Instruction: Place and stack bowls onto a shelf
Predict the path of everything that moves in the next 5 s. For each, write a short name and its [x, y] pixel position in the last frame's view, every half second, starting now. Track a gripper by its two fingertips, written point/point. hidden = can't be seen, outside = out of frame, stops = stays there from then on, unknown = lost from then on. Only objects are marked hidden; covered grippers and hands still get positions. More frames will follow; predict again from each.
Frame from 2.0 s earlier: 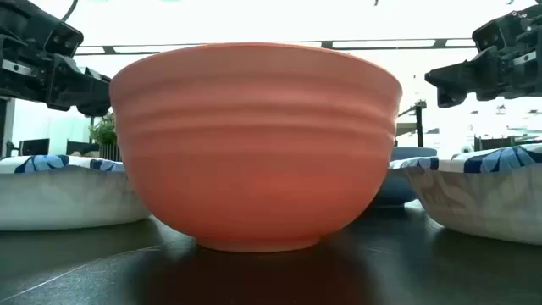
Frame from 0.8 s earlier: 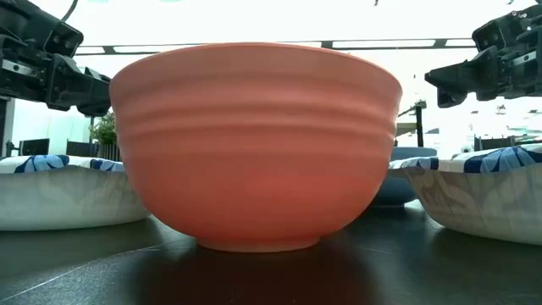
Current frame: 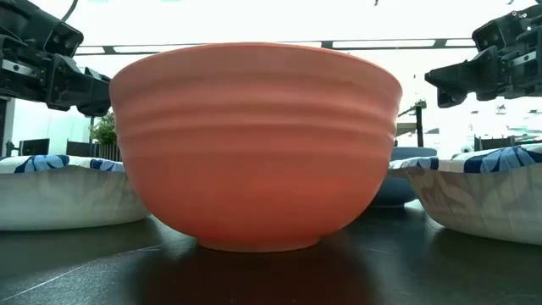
left gripper: [124, 86]/[124, 86] [124, 86]/[124, 86] [124, 86]/[124, 86] [125, 80]/[125, 80] [131, 47]/[131, 48] [128, 5]/[129, 7] [148, 16]/[149, 22] [138, 11]/[151, 6] [150, 26]/[177, 17] [157, 88]/[194, 84] [178, 149]/[212, 145]
right gripper: [425, 75]/[425, 79] [425, 75]/[425, 79] [425, 75]/[425, 79] [427, 67]/[426, 71] [430, 26]/[426, 34] [421, 0]/[416, 8] outside outside outside outside outside

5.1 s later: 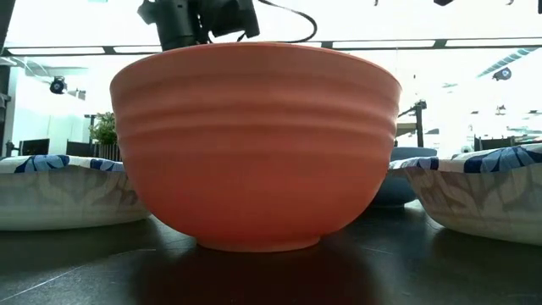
left gripper: [182, 161]/[216, 157] [196, 163]/[202, 161] [238, 61]/[242, 59] [253, 67]/[256, 65] [253, 97]/[256, 96] [249, 100]/[258, 98] [237, 61]/[258, 62] [220, 12]/[243, 12] [215, 4]/[228, 0] [223, 0]/[229, 2] [224, 0]/[229, 3]
right gripper: outside outside outside outside outside outside outside [438, 22]/[422, 31] [473, 75]/[452, 69] [500, 109]/[469, 96] [499, 142]/[465, 130]

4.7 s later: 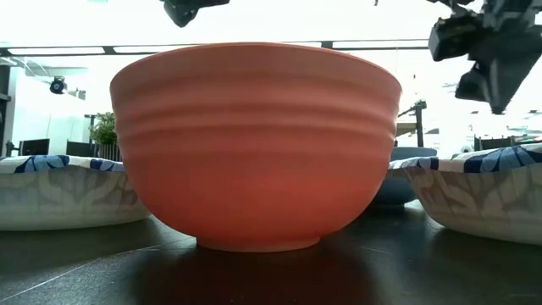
blue-patterned paper bowl: hidden hidden hidden [523, 136] [462, 79] [400, 22] hidden hidden hidden hidden hidden
left gripper: [224, 0]/[229, 3] [224, 0]/[229, 3] [224, 0]/[229, 3] [221, 0]/[226, 1] [217, 0]/[222, 0] [216, 0]/[221, 0] [217, 0]/[222, 0] [218, 0]/[223, 0] [210, 28]/[221, 27] [202, 56]/[219, 54] [207, 114]/[237, 110]
right gripper: [498, 114]/[462, 97] [499, 161]/[468, 152] [496, 180]/[481, 176] [502, 143]/[497, 142] [467, 61]/[462, 60] [414, 20]/[409, 18] [382, 61]/[379, 59] [351, 102]/[348, 100] [362, 61]/[361, 66] [372, 20]/[374, 33] [399, 24]/[399, 39]

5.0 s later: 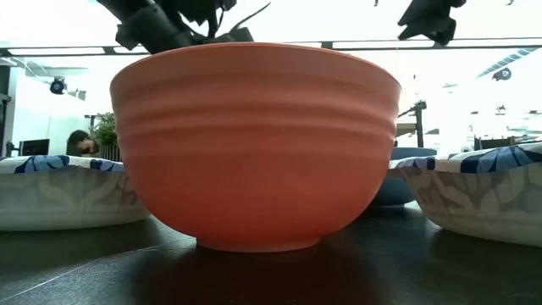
left gripper: [207, 114]/[237, 110] [216, 152]/[241, 146] [223, 158]/[229, 155] [215, 28]/[219, 26] [222, 28]/[226, 27] [233, 62]/[236, 60] [242, 89]/[245, 87] [245, 84]/[248, 83] [242, 86]/[246, 84] [239, 94]/[242, 92] [237, 97]/[245, 93]
right gripper: [399, 24]/[399, 39] [394, 47]/[394, 61] [396, 58]/[395, 73] [396, 55]/[395, 69] [396, 55]/[395, 69] [395, 55]/[394, 69] [394, 56]/[393, 69] [394, 56]/[393, 69] [389, 63]/[390, 76] [384, 68]/[387, 81] [383, 69]/[385, 82]

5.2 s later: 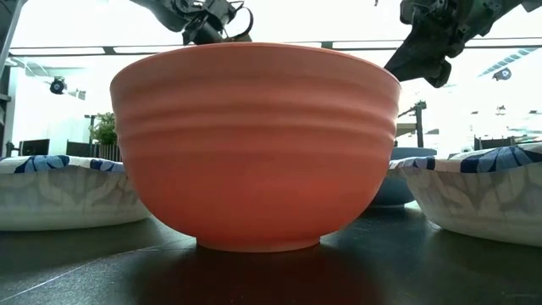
blue-patterned paper bowl: [502, 193] [502, 193] [502, 193] [502, 193] [502, 193] [502, 193] [511, 195] [426, 66] [364, 32] hidden hidden
left gripper: [235, 95]/[248, 90] [257, 47]/[272, 40] [230, 0]/[237, 0] [224, 0]/[230, 5] [217, 0]/[223, 10] [210, 0]/[216, 14] [213, 1]/[220, 9] [216, 1]/[223, 3] stops
right gripper: [383, 69]/[385, 82] [387, 64]/[389, 77] [379, 66]/[381, 81] [433, 101]/[427, 110] [488, 136]/[473, 138] [540, 171]/[518, 166] [540, 171]/[535, 169] [451, 57]/[447, 56] [389, 31]/[385, 30] [366, 78]/[363, 77] [356, 90]/[352, 89]

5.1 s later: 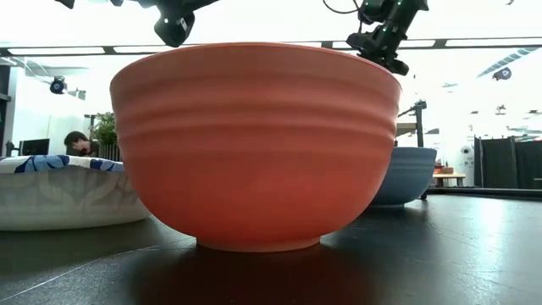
coral red bowl: [256, 144] [256, 144] [256, 144] [256, 144] [264, 139] [273, 134] [275, 24] [269, 14] [266, 42] [263, 74] [262, 93]
left gripper: [217, 0]/[224, 0] [225, 0]/[231, 12] [221, 40]/[235, 42] [216, 80]/[239, 72] [227, 93]/[241, 88] [237, 106]/[242, 103] [236, 18]/[241, 17] [241, 1]/[245, 0] [244, 27]/[248, 26] [247, 60]/[251, 58] [249, 79]/[253, 77]
right gripper: [354, 91]/[351, 90] [367, 42]/[370, 52] [390, 34]/[387, 47] [413, 26]/[404, 42] [414, 31]/[407, 46] [415, 36]/[410, 49] [417, 38]/[408, 53] [420, 50]/[409, 64] [422, 57]/[411, 71] [424, 63]/[413, 75] [425, 66]/[414, 78]

